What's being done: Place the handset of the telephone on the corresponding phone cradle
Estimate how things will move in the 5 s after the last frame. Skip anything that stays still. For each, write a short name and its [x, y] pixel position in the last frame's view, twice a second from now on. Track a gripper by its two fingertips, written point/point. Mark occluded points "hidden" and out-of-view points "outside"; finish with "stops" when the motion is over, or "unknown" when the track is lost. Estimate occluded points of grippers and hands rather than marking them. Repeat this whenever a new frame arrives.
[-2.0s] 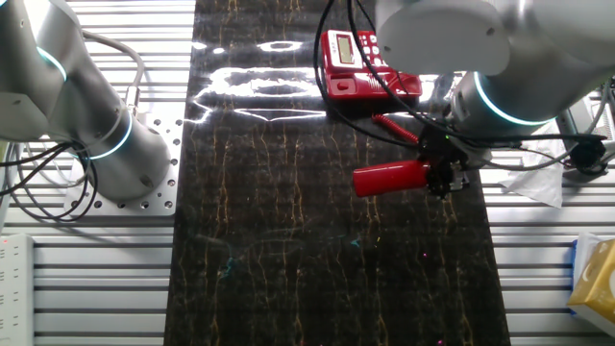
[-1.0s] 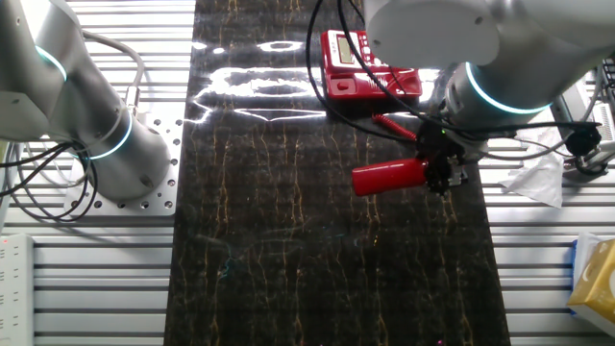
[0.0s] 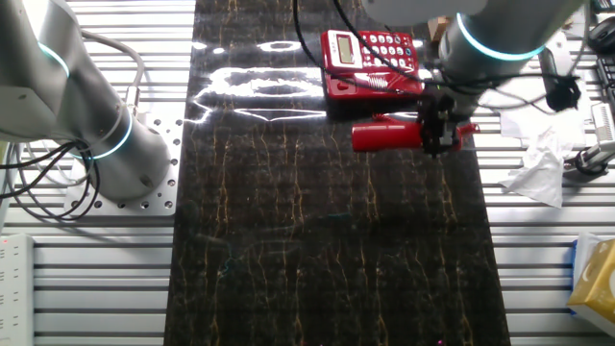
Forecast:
red telephone handset: [406, 137] [404, 122] [400, 109] [396, 99] [395, 90] [396, 84] [394, 78] stops
right gripper: [432, 155]/[431, 126] [428, 138]/[429, 111] [420, 125]/[423, 99] [416, 113]/[419, 88] [415, 104]/[418, 79] [415, 99]/[418, 74] [411, 92]/[414, 68] [411, 90]/[414, 66] [413, 89]/[413, 65] stops

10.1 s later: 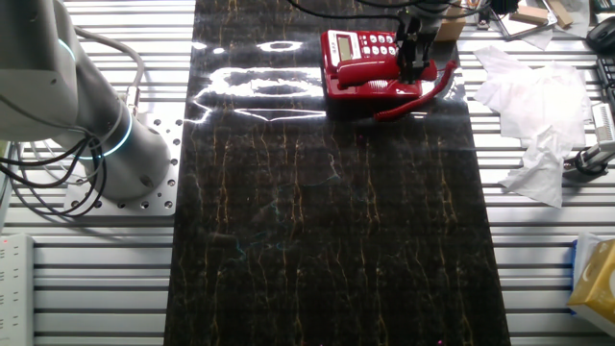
red telephone handset: [386, 70] [385, 69] [384, 70] [384, 72] [384, 74] [384, 75] [384, 76] [383, 77] [382, 80] stops
right gripper: [407, 83]/[406, 59] [406, 82]/[405, 58] [406, 82]/[405, 58] [406, 85]/[405, 61] [406, 87]/[405, 63] [405, 88]/[404, 64] [405, 89]/[404, 65] [404, 91]/[403, 67] [404, 93]/[403, 69] stops

